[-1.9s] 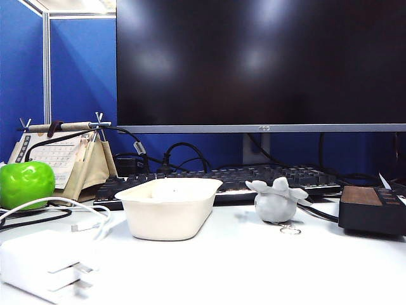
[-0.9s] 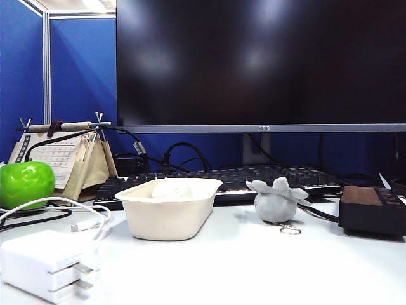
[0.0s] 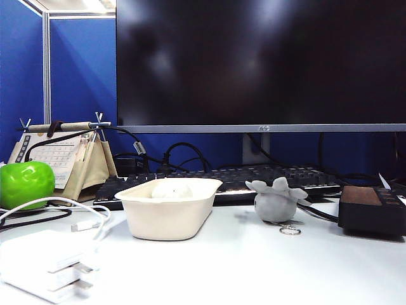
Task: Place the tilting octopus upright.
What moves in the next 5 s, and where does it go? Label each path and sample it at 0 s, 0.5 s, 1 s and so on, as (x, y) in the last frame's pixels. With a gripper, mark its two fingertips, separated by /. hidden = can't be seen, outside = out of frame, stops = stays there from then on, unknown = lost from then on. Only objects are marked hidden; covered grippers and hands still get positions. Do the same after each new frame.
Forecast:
grey and black plush octopus keychain: (277, 200) (277, 200) (277, 200) (277, 200) (277, 200) (277, 200) (278, 199) (275, 195) (267, 195) stops
robot's left gripper: outside outside (136, 17)/(137, 16) (184, 90)/(184, 90) (221, 100)/(227, 97) (211, 99)/(217, 97) (207, 102)/(214, 100) (206, 102)/(212, 101) (203, 106)/(209, 105) stops
robot's right gripper: outside outside (274, 15)/(275, 15) (271, 105)/(288, 122) (278, 145)/(297, 153) (283, 174)/(303, 184) (260, 179)/(281, 184) (263, 173)/(284, 174) (266, 164)/(288, 164) (258, 158)/(284, 165) (273, 180)/(301, 186)

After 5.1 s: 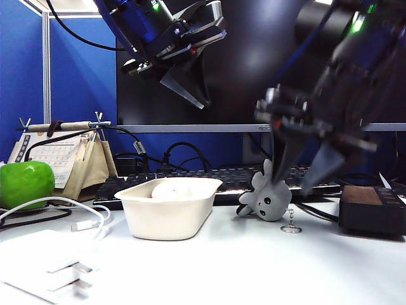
grey and black plush octopus keychain: (266, 194) (266, 194) (261, 193) (254, 192) (253, 192) (253, 192) (253, 192) (253, 192) (254, 192) (252, 196) (252, 197)
robot's left gripper: (203, 106)/(210, 105) (203, 106)/(209, 105) (204, 105)/(210, 104) (204, 105)/(210, 103) (204, 105)/(210, 103) (204, 104)/(210, 103) (205, 104)/(211, 102) (207, 98)/(214, 97) (183, 99)/(189, 100) (168, 98)/(174, 100) (166, 102)/(171, 104)
robot's right gripper: (273, 184)/(301, 190) (267, 212)/(294, 215) (260, 202)/(284, 205) (271, 203)/(271, 203) (268, 200)/(268, 200) (269, 167)/(269, 167) (249, 161)/(278, 166) (235, 158)/(262, 165) (237, 162)/(261, 167) (243, 175)/(257, 177) (250, 190)/(250, 190)

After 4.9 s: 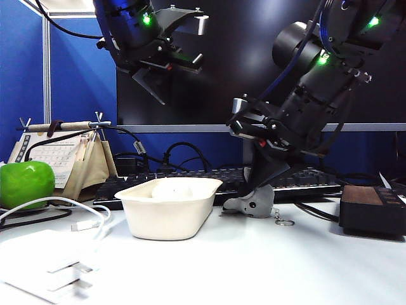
grey and black plush octopus keychain: (251, 198) (259, 192) (296, 178) (355, 167) (365, 165) (384, 181) hidden (403, 273) (390, 240) (377, 224) (374, 222)
robot's left gripper: (166, 102)/(172, 104) (165, 103)/(171, 105) (164, 105)/(169, 107) (181, 107)/(186, 108) (206, 109)/(212, 108) (203, 115)/(208, 115) (202, 117)/(207, 116) (201, 117)/(207, 116) (202, 120)/(207, 119) (200, 124)/(205, 123) (200, 124)/(205, 123)
robot's right gripper: (250, 189)/(250, 189) (263, 164)/(263, 165) (300, 143)/(300, 143) (366, 122)/(366, 122) (364, 117)/(365, 117) outside outside outside (360, 187)/(360, 187) (325, 207)/(325, 207) (314, 202)/(315, 202)

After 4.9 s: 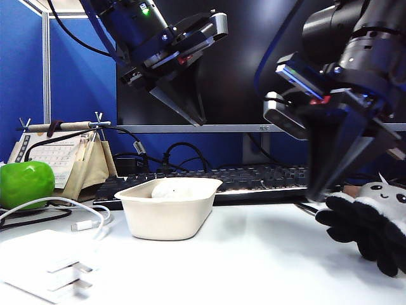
grey and black plush octopus keychain: (374, 222) hidden hidden hidden hidden hidden hidden hidden hidden hidden (402, 146)
robot's left gripper: (200, 124)/(205, 123) (200, 124)/(205, 123) (200, 124)/(205, 123) (209, 125)/(214, 122) (214, 125)/(218, 119) (258, 15)/outside stops
robot's right gripper: (312, 201)/(312, 201) (309, 197)/(310, 197) (360, 158)/(370, 160) outside outside outside outside outside outside outside outside

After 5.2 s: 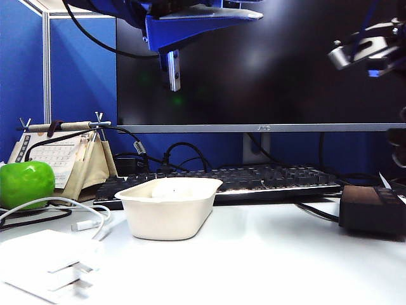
grey and black plush octopus keychain: (402, 146) hidden hidden hidden (404, 221) (403, 229) (399, 231) (396, 232) (396, 235) (400, 244) (402, 248)
robot's left gripper: (258, 15)/outside (258, 15)/outside (258, 15)/outside (234, 93)/(238, 83) (240, 89)/(243, 81) (237, 96)/(240, 89) (253, 88)/(255, 81) (309, 58)/(313, 50) (306, 64)/(309, 56) (305, 64)/(309, 56) outside
robot's right gripper: outside outside outside outside outside outside outside (404, 228)/(405, 229) (405, 228)/outside (397, 225)/outside (356, 128)/(372, 138)

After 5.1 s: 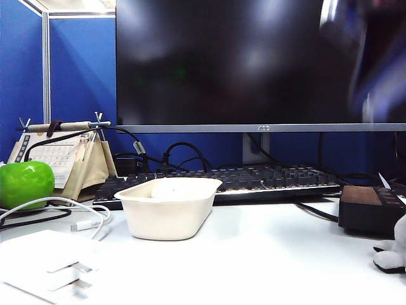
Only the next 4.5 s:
robot's right gripper: (354, 101)/(369, 112) outside outside outside outside outside stops

